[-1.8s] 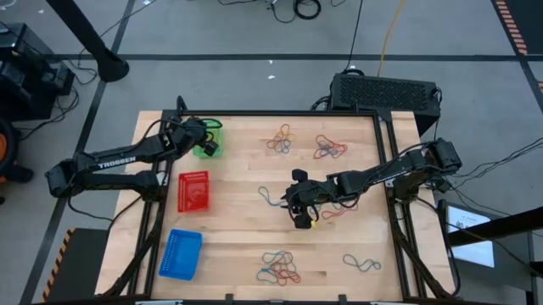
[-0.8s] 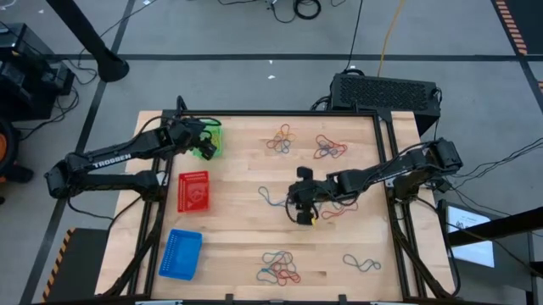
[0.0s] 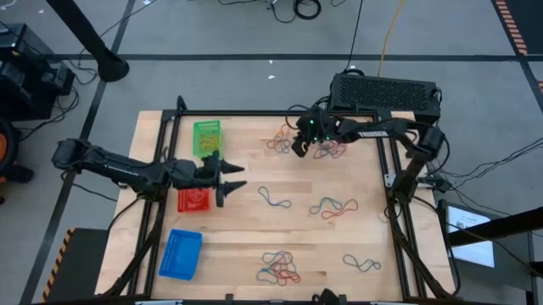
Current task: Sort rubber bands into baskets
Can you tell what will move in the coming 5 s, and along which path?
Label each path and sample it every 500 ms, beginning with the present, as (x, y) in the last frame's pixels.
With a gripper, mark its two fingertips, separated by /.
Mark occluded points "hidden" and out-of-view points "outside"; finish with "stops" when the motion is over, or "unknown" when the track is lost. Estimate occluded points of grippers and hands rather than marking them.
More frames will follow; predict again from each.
yellow rubber band: (286, 137) (286, 137) (286, 137) hidden hidden hidden (277, 205) (274, 208) (271, 202) (266, 191) hidden
robot's left gripper: (245, 169)/(247, 182) (249, 177)/(250, 190) (249, 183)/(250, 196) (249, 184)/(250, 198) (250, 184)/(250, 197) (262, 187)/(262, 201) (274, 198)/(272, 212) (279, 203)/(277, 212) (278, 204)/(278, 205) (251, 158)/(251, 158) (214, 127)/(214, 127)
robot's right gripper: (293, 139)/(296, 135) (289, 135)/(293, 132) (295, 143)/(295, 142) (295, 140)/(295, 140) (288, 142)/(288, 142) (280, 176)/(280, 176) (276, 199)/(276, 199) (273, 202)/(273, 202) (278, 204)/(278, 201) (288, 206)/(289, 200) (290, 211)/(290, 206)

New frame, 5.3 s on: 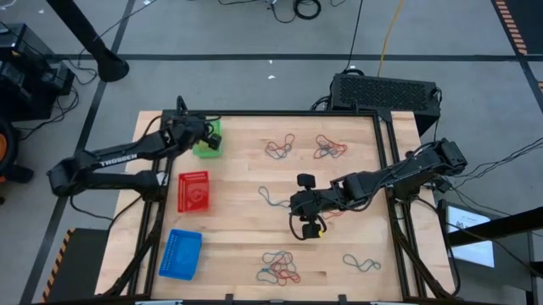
grey rubber band: (277, 259) (277, 259) (277, 259) (277, 259) (277, 259) (277, 259) (277, 259) (277, 259) (280, 253) (263, 226) hidden
robot's left gripper: (209, 123)/(209, 123) (206, 125)/(209, 127) (220, 137)/(224, 141) (257, 190)/(257, 198) (271, 242)/(267, 251) (280, 248)/(278, 256) (280, 248)/(279, 256) (279, 251)/(279, 254) (280, 243)/(280, 244) (261, 223)/(260, 223) (213, 196)/(213, 196)
robot's right gripper: (290, 213)/(290, 207) (291, 213)/(290, 207) (297, 217)/(296, 211) (302, 230)/(302, 224) (306, 238)/(305, 232) stops

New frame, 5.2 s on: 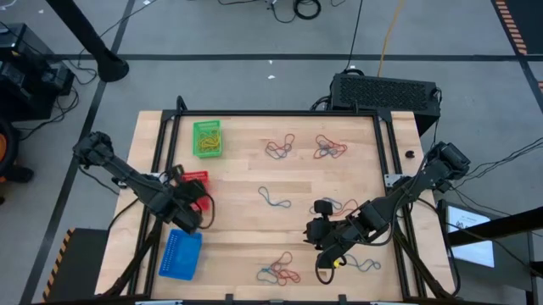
robot's left gripper: (195, 188)/(195, 188) (186, 186)/(186, 186) (190, 179)/(192, 183) (219, 189)/(221, 196) (271, 199)/(271, 207) (308, 206)/(308, 213) (322, 196)/(324, 202) (319, 199)/(321, 204) (316, 199)/(316, 199) (287, 200)/(287, 200) (224, 186)/(224, 186)
robot's right gripper: (305, 240)/(305, 234) (303, 241)/(303, 235) (303, 241)/(303, 235) (304, 241)/(303, 235) (309, 232)/(309, 226) (329, 216)/(330, 210) (334, 215)/(335, 210) (335, 215)/(336, 210) (335, 216)/(336, 210) (333, 216)/(335, 211) (328, 223)/(329, 218)

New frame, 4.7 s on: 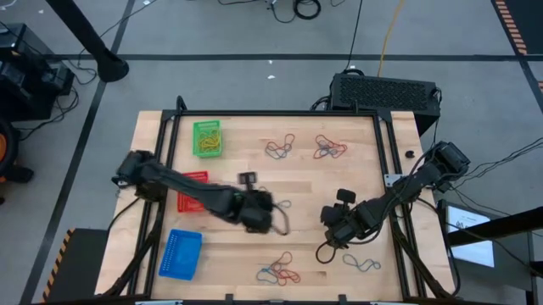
grey rubber band: hidden (216, 193) hidden hidden hidden hidden (196, 190) stops
blue-grey rubber band: (269, 274) (269, 274) (269, 274) (269, 274) (269, 274) (269, 274) (269, 274) (269, 274) (269, 274) (267, 272) (260, 259)
robot's left gripper: (262, 196)/(262, 196) (208, 186)/(208, 186) (185, 187)/(185, 187) (191, 187)/(191, 187) (195, 182)/(197, 188) (229, 192)/(231, 200) (269, 240)/(267, 248) (271, 274)/(268, 282) (268, 266)/(267, 274) (266, 268)/(266, 269) (254, 255)/(254, 256)
robot's right gripper: (330, 219)/(331, 214) (326, 224)/(327, 219) (323, 227)/(324, 221) (323, 227)/(324, 222) (323, 227)/(324, 222) (319, 226)/(319, 221) (310, 234)/(310, 229) (307, 238)/(307, 232) (306, 246)/(306, 240) stops

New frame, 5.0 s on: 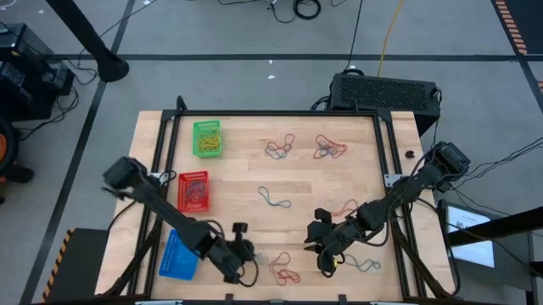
blue-grey rubber band: (260, 259) (233, 224) hidden hidden hidden hidden (195, 192) stops
robot's left gripper: (254, 255)/(254, 256) (228, 219)/(228, 220) (197, 189)/(197, 189) (190, 187)/(190, 188) (190, 184)/(192, 190) (211, 191)/(213, 199) (271, 172)/(272, 179) (289, 154)/(290, 161) (292, 163)/(292, 169) stops
robot's right gripper: (305, 248)/(305, 243) (305, 248)/(305, 243) (301, 239)/(301, 233) (301, 239)/(301, 234) (301, 239)/(301, 234) (299, 232)/(300, 226) (308, 200)/(309, 195) (323, 155)/(324, 151) (321, 146)/(323, 142) (320, 147)/(322, 144) (321, 141)/(323, 139)

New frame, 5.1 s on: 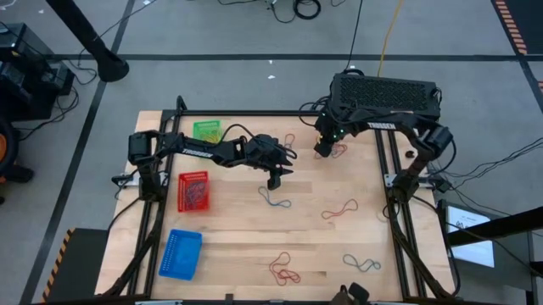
grey rubber band: (327, 150) (327, 150) (327, 150) (312, 173) (298, 228) (286, 234) (284, 231) (285, 232) (273, 222) (255, 208) hidden
robot's left gripper: (291, 165)/(292, 172) (291, 165)/(291, 172) (292, 171)/(292, 178) (288, 189)/(287, 196) (279, 219)/(276, 227) (280, 232)/(277, 240) (283, 225)/(281, 234) (284, 223)/(284, 225) (278, 227)/(278, 227) (227, 190)/(227, 190) (189, 177)/(189, 177)
robot's right gripper: (322, 142)/(323, 140) (323, 144)/(324, 143) (320, 141)/(320, 141) (312, 160)/(312, 160) (296, 216)/(296, 216) (279, 233)/(279, 233) (277, 223)/(277, 223) (278, 224)/(278, 224) (286, 216)/(286, 210) (292, 218)/(292, 210) (292, 218)/(292, 210)

